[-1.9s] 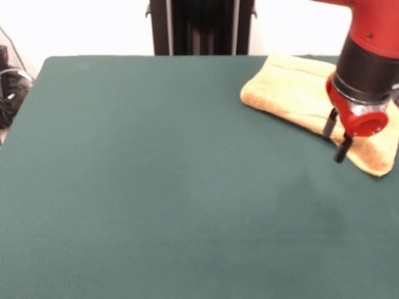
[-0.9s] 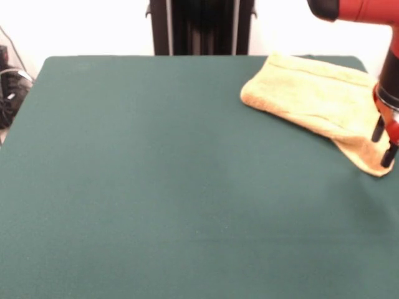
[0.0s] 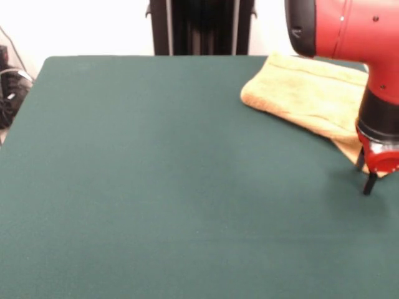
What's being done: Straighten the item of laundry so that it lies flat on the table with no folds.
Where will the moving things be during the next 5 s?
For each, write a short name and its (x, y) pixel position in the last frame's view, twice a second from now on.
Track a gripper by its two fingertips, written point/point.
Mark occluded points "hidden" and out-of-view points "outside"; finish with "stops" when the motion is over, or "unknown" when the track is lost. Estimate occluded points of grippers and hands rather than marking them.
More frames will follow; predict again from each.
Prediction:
gripper: (362, 191)/(357, 173) (381, 189)/(375, 171) (395, 177)/(388, 159) (396, 148)/(389, 128) (397, 138)/(388, 118) outside outside outside (389, 112)/(382, 91) (314, 35)/(312, 12) (246, 93)/(248, 79)

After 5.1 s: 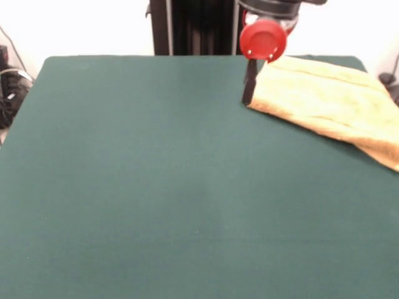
gripper: (242, 99)/(244, 85) (250, 96)/(252, 82) (256, 96)/(258, 81) (248, 124)/(250, 110) (265, 139)/(266, 126) (282, 118)/(281, 104) (290, 101)/(287, 87) (278, 111)/(276, 98) (286, 126)/(286, 112) (288, 131)/(288, 118) (289, 124)/(289, 124)

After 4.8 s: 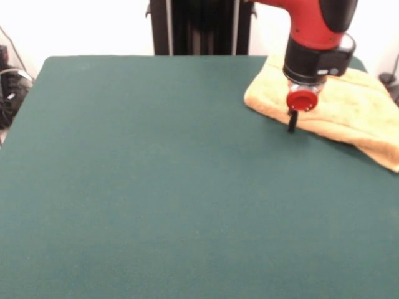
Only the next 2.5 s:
orange towel: (334, 107) (333, 108) (327, 109) (300, 116) (248, 122) (220, 123)
gripper: (288, 130)/(288, 118) (288, 124)/(288, 124) (284, 124)/(284, 124) (256, 123)/(256, 123) (187, 114)/(187, 114) (140, 112)/(140, 112)

